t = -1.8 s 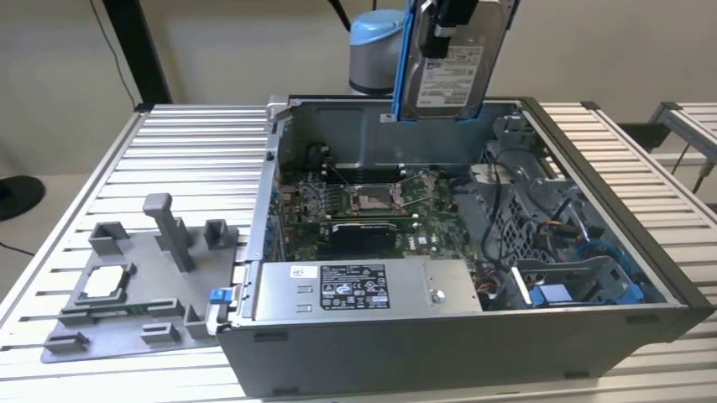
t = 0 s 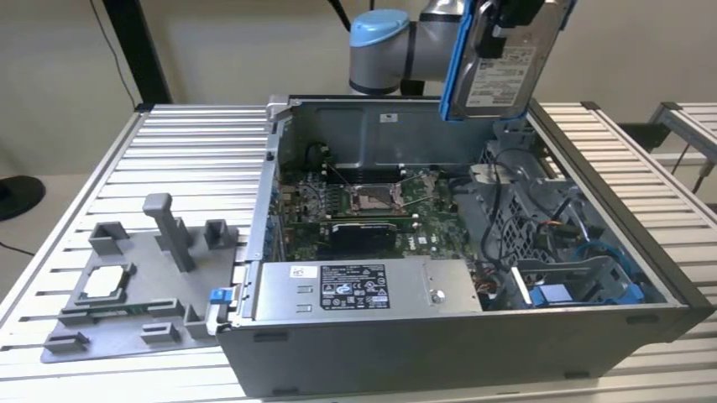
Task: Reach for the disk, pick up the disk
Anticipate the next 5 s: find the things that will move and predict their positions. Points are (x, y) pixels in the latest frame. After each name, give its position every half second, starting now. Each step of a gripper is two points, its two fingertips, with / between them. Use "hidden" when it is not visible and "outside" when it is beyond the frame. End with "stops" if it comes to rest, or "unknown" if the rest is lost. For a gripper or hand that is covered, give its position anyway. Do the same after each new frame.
hard disk in blue caddy: (504, 53) (519, 53) (533, 53) (535, 53) (538, 53) (539, 53) (540, 54) (543, 57) (546, 59) (548, 62) (551, 64)
black robot gripper: (488, 56)/(484, 49) (503, 57)/(498, 50) (518, 57)/(512, 50) (520, 57)/(514, 50) (522, 57)/(516, 50) (523, 57)/(518, 50) (524, 58)/(519, 52) (527, 61)/(522, 54) (530, 64)/(524, 56) (533, 67)/(527, 59) (536, 69)/(529, 62)

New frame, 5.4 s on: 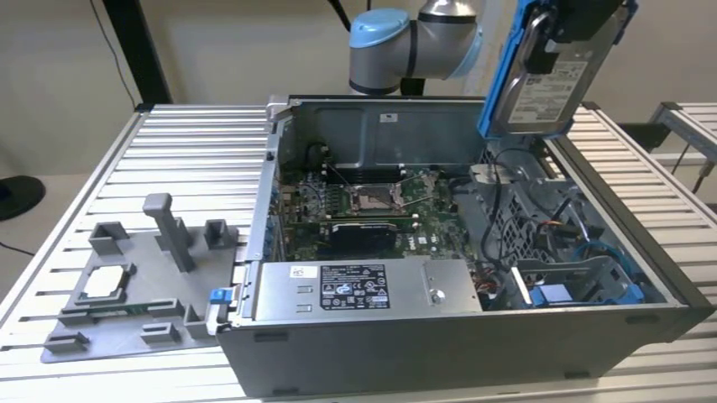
hard disk in blue caddy: (553, 66) (555, 69) (557, 71) (559, 73) (562, 75) (564, 78) (568, 81) (571, 85) (575, 89) (580, 94) (586, 100)
black robot gripper: (538, 72)/(531, 64) (540, 74)/(534, 66) (543, 77)/(536, 69) (545, 79)/(538, 71) (547, 81)/(540, 73) (549, 84)/(542, 75) (552, 87)/(545, 78) (555, 90)/(549, 81) (560, 95)/(552, 86) (565, 100)/(557, 91) (571, 106)/(563, 96)

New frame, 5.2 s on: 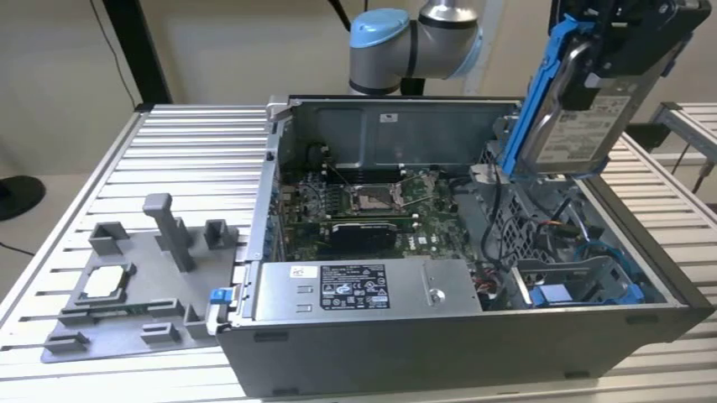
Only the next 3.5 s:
hard disk in blue caddy: (588, 103) (594, 110) (599, 116) (607, 124) (613, 130) (621, 139) (628, 149) (635, 159)
black robot gripper: (574, 109)/(566, 98) (580, 115)/(572, 105) (587, 122)/(578, 112) (594, 129)/(585, 119) (600, 135)/(592, 124) (610, 147)/(600, 135) (618, 159)/(608, 146) (625, 170)/(615, 157)

